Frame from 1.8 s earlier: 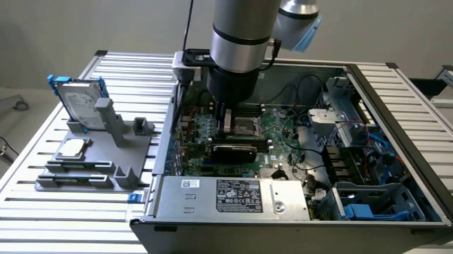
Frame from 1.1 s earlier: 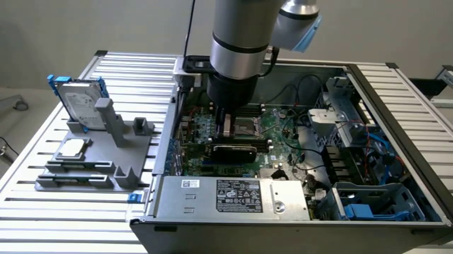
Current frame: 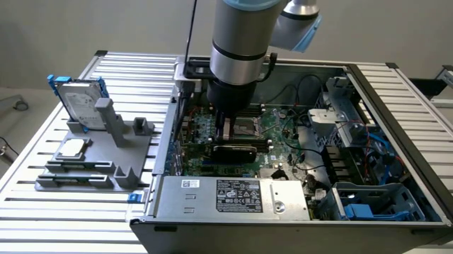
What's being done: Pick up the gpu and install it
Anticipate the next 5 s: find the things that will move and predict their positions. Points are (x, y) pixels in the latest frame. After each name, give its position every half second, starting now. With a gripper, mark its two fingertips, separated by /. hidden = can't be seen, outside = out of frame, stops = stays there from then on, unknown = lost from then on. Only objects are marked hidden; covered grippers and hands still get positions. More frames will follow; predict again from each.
gripper: (220, 141)/(220, 141) (220, 141)/(220, 142) (220, 141)/(220, 142) (220, 142)/(220, 142) (220, 142)/(220, 143) (220, 143)/(220, 144) (220, 143)/(220, 144) (220, 141)/(220, 141) (218, 140)/(218, 140) (213, 139)/(213, 139) (207, 139)/(207, 139)

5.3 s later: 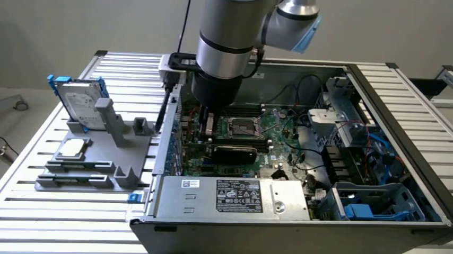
gripper: (204, 138)/(204, 138) (200, 138)/(200, 138) (196, 138)/(196, 139) (194, 137)/(194, 137) (192, 137)/(192, 137) (190, 137)/(190, 138) stops

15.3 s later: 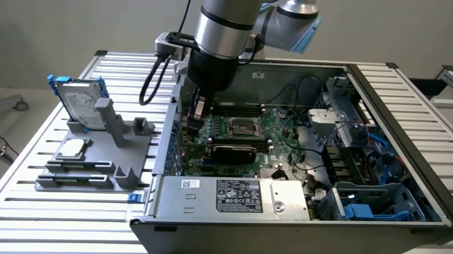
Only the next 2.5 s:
gripper: (193, 133)/(193, 133) (197, 133)/(197, 133) (204, 133)/(204, 133) (210, 133)/(210, 133) stops

